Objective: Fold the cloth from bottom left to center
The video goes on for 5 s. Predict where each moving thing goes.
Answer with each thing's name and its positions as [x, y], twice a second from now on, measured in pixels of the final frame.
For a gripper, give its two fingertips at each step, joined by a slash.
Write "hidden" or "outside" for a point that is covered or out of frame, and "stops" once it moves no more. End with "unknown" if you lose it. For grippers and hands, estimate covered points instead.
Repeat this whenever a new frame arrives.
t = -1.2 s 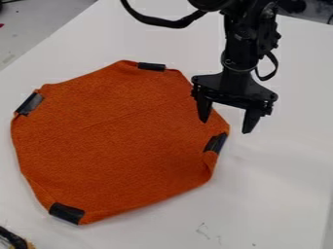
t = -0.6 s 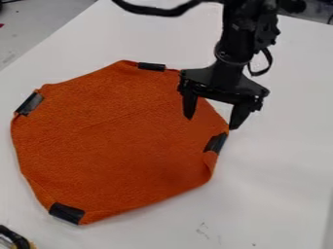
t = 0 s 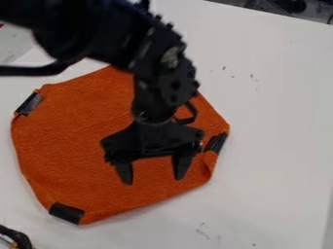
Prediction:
orange cloth with black tape: [117, 139] [117, 139] [117, 139] [117, 139] [117, 137] [118, 135] [118, 134] [116, 134] [116, 128] [117, 123] [117, 126]
black robot gripper: [128, 184]/[178, 179] [86, 222]/[139, 208] [69, 234]/[121, 220] [56, 244]/[108, 229] [61, 234]/[105, 221] [73, 219]/[103, 210] [87, 210]/[99, 207] [87, 207]/[95, 206] [88, 170]/[96, 169] [92, 130]/[101, 131] [104, 117]/[116, 118]

